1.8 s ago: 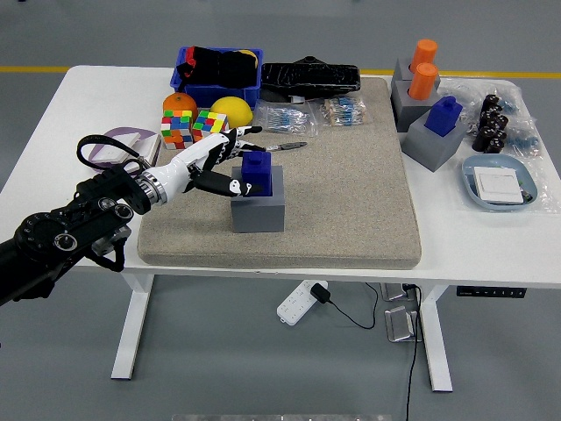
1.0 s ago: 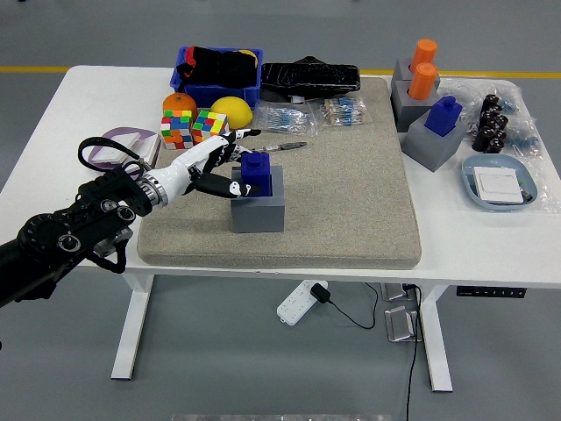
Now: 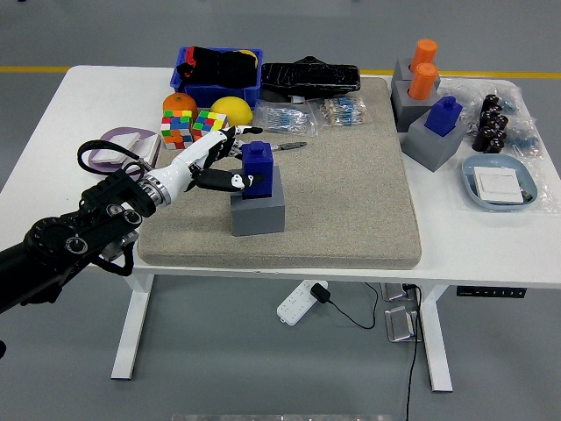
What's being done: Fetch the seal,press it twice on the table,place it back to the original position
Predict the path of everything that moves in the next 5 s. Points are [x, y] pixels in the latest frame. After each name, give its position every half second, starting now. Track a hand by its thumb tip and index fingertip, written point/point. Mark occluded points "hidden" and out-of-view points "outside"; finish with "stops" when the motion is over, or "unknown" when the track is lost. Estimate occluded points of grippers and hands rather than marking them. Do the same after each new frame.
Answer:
blue seal: [258, 170] [236, 147] [195, 153] [186, 178] [183, 191] [184, 174] [222, 142] [261, 171] [260, 172] [253, 172] [260, 174]
white and black robot hand: [263, 178]/[262, 131] [241, 157]/[238, 111] [203, 160]/[191, 118] [194, 184]/[182, 146] [191, 196]/[179, 161] [192, 181]/[179, 144] [228, 150]/[218, 107] [266, 181]/[265, 136] [267, 182]/[266, 137] [259, 182]/[257, 136] [266, 185]/[264, 139]

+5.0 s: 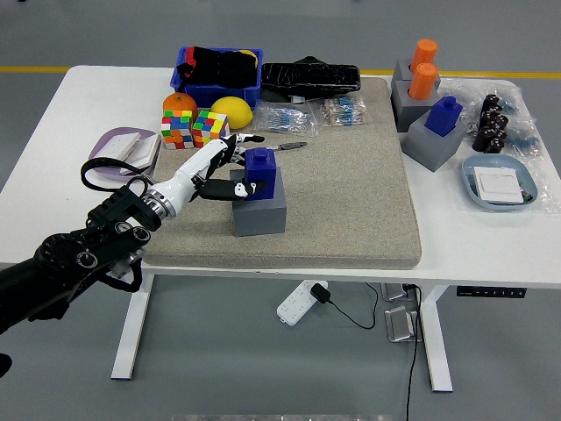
white and black robot hand: [266, 185]/[264, 139] [263, 189]/[263, 143] [260, 195]/[261, 145] [259, 202]/[255, 140] [262, 203]/[255, 137] [259, 198]/[252, 133] [238, 173]/[226, 108] [202, 145]/[181, 80] [173, 125]/[148, 71] [154, 112]/[125, 65] [146, 109]/[118, 63]

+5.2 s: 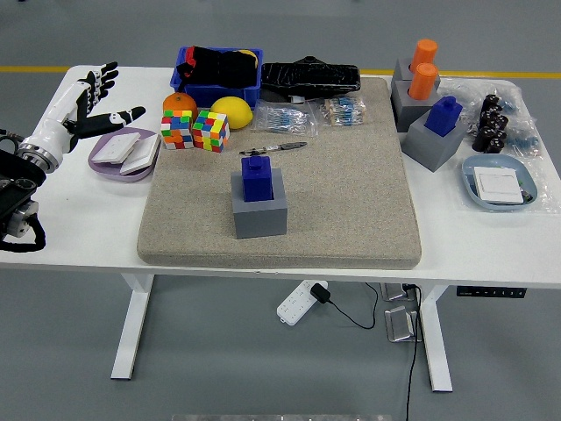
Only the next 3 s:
white and black robot hand: [145, 110]/[117, 64] [147, 111]/[121, 65] [151, 111]/[126, 66] stops

